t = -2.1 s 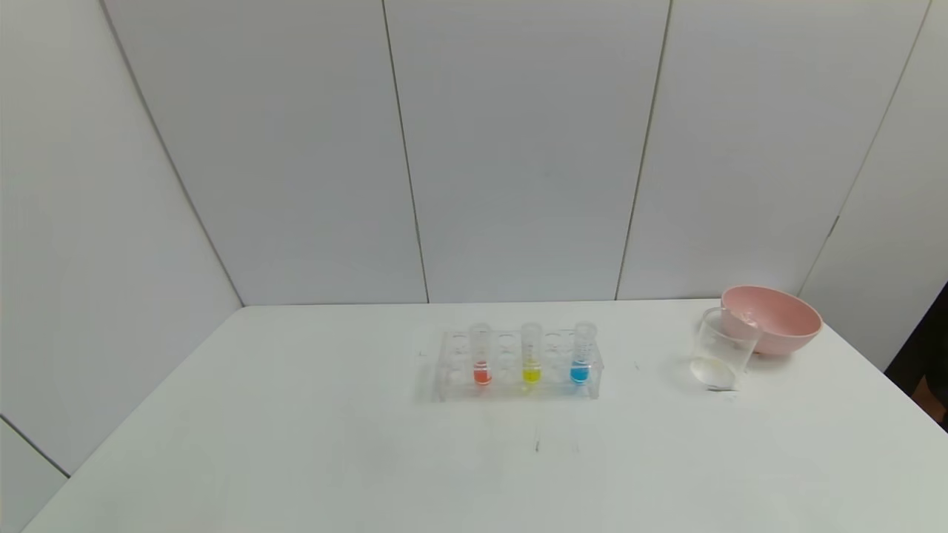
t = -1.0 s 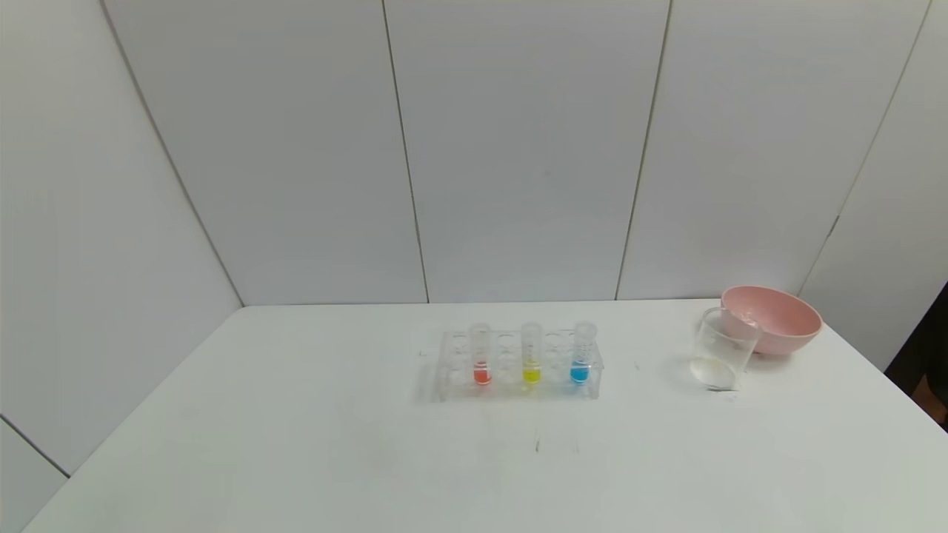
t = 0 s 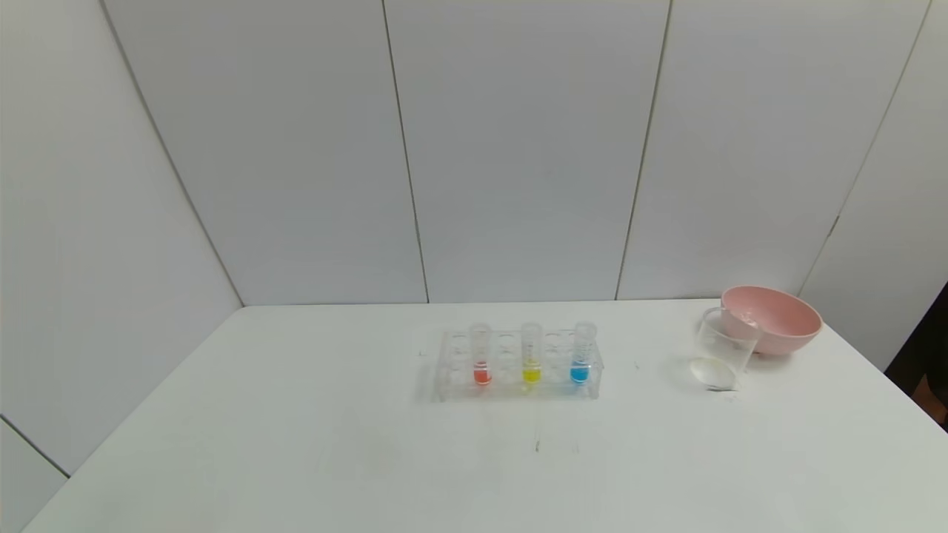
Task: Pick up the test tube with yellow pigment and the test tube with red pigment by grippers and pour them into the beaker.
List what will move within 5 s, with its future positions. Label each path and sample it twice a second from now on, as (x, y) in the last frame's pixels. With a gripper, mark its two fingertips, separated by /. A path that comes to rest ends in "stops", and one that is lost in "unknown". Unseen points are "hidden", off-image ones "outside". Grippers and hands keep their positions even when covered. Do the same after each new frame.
robot's right gripper: outside outside (910, 423)/outside (724, 395)/(798, 381) (577, 399)/(657, 384) (497, 405)/(576, 389) (460, 412)/(534, 394) (437, 393)/(507, 377) (442, 362)/(507, 351) (444, 343)/(506, 334) (447, 342)/(507, 333)

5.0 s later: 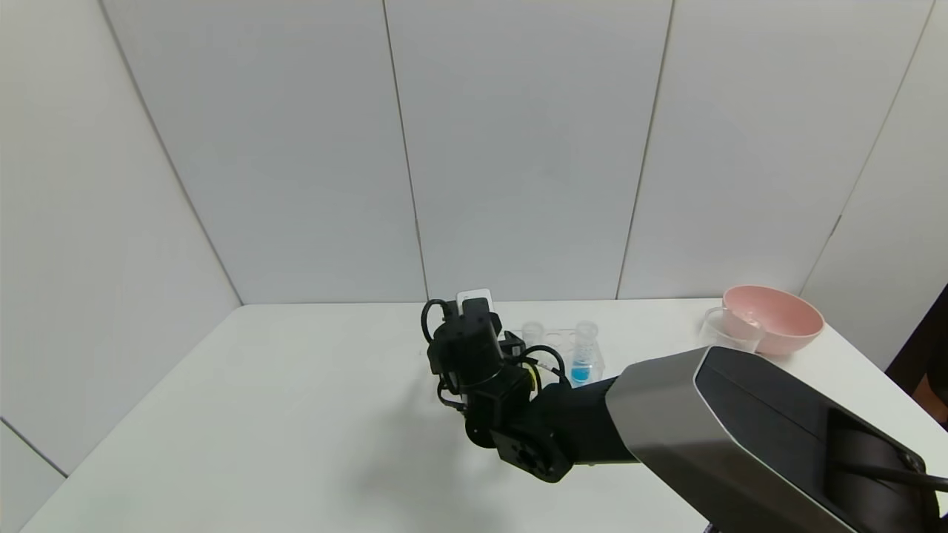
test tube with red pigment: hidden hidden hidden hidden hidden hidden hidden (591, 363) (701, 347) (770, 329) (806, 312)
robot's right gripper: (447, 342)/(507, 333) (463, 339)/(489, 335) (470, 338)/(488, 335) (470, 337)/(488, 334) (468, 317)/(488, 314) (469, 298)/(490, 294) (480, 333)/(501, 326) (555, 358)/(573, 348) (678, 338)/(691, 328) (740, 327)/(751, 316) (778, 304)/(786, 291)

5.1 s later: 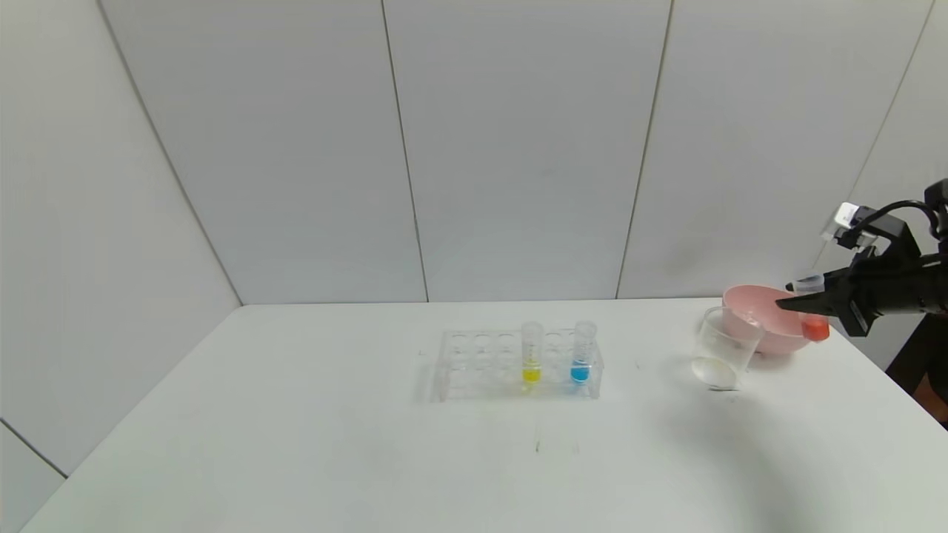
robot's right gripper: (779, 304)/(787, 291) (787, 309)/(793, 294) (792, 304)/(795, 288) (781, 304)/(782, 288) (764, 307)/(765, 290) (770, 311)/(770, 294) (775, 313)/(775, 296) (781, 315)/(780, 297) (788, 314)/(786, 296) (796, 314)/(793, 295) (796, 309)/(792, 290)

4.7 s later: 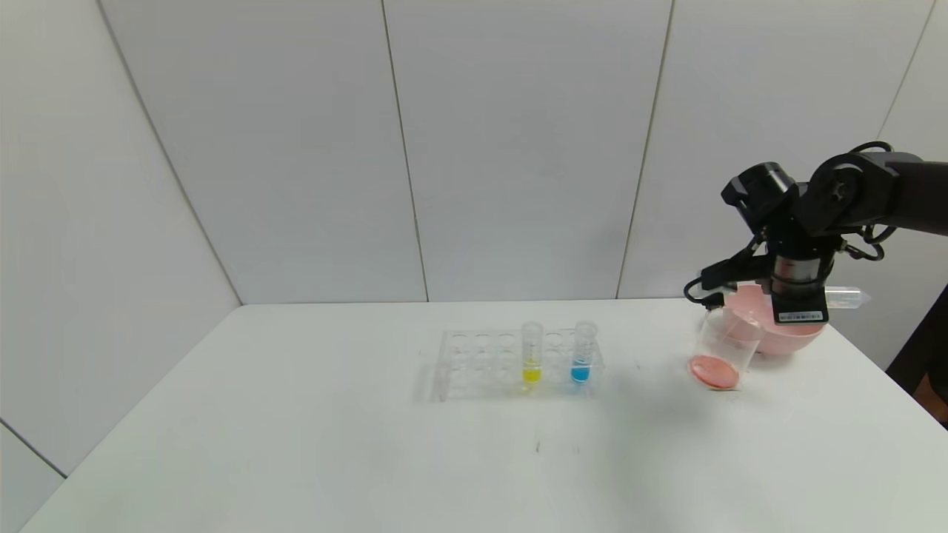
test tube with red pigment: (812, 298) (816, 295) (806, 291) (795, 287) (787, 284) (796, 219) (806, 200) (788, 220) (775, 253) (769, 282) (767, 288)
robot's right gripper: (791, 312)/(789, 293) (795, 309)/(792, 290) (794, 308)/(791, 289) (774, 305)/(773, 286) (752, 286)/(758, 272) (762, 213)/(775, 210) (786, 174)/(802, 174) (782, 190)/(799, 191) (766, 235)/(783, 236) (760, 263)/(775, 263) (760, 265)/(775, 266)

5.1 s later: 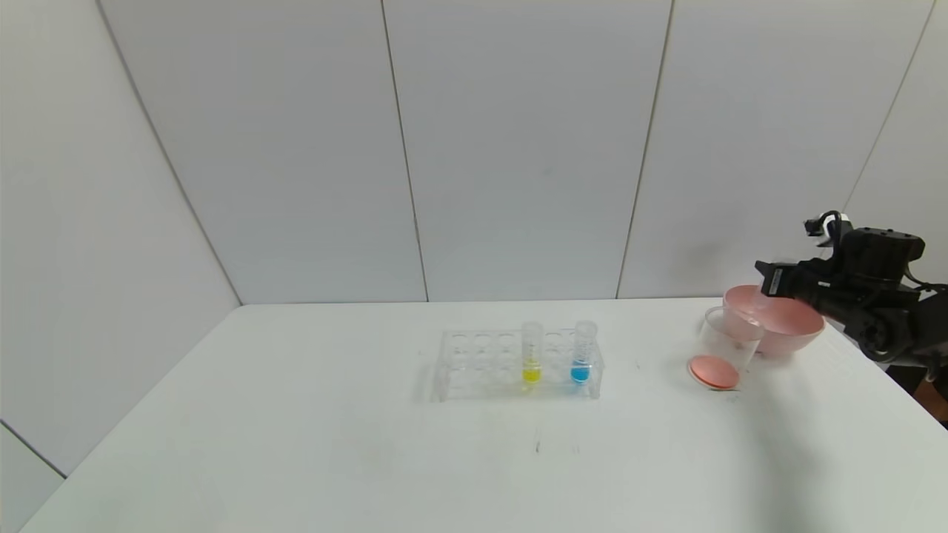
test tube with red pigment: (767, 289) (776, 304) (784, 313) (789, 315) (789, 314) hidden (787, 314) stops
robot's right gripper: (760, 265)/(776, 266) (755, 265)/(789, 267) (748, 262)/(795, 263) (741, 245)/(797, 246) (721, 235)/(783, 234) (655, 261)/(729, 258) (580, 326)/(662, 321) (530, 356)/(608, 350) (501, 357)/(570, 352) (497, 339)/(559, 336) (494, 332)/(555, 330)

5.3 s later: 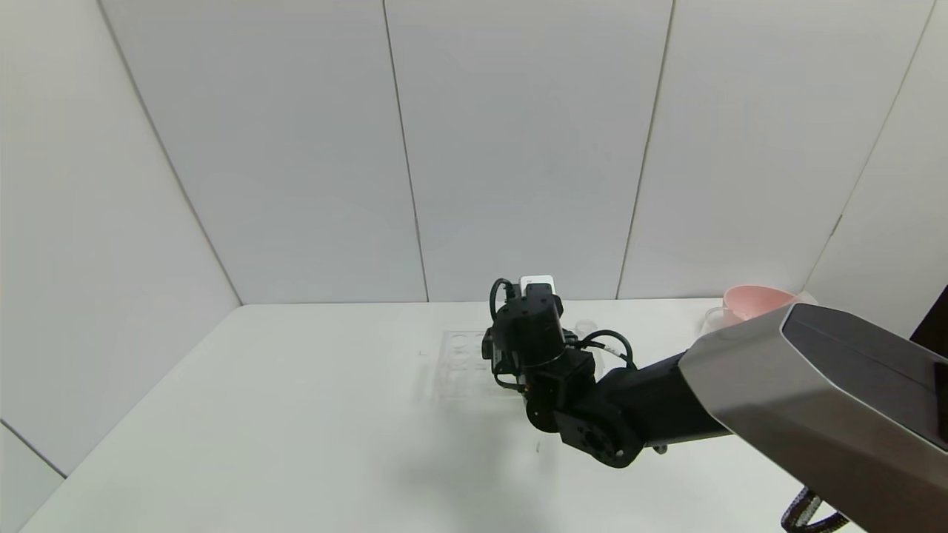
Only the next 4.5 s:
test tube with yellow pigment: hidden hidden hidden hidden hidden hidden (535, 348) (578, 365) (689, 376) (792, 359)
robot's right gripper: (495, 331)/(556, 328) (496, 329)/(556, 327) (516, 328)/(539, 328) (518, 327)/(538, 326) (515, 301)/(535, 300) (515, 285)/(536, 284) (516, 294)/(537, 292) (532, 335)/(553, 330) (645, 345)/(663, 337) (748, 334)/(762, 325)

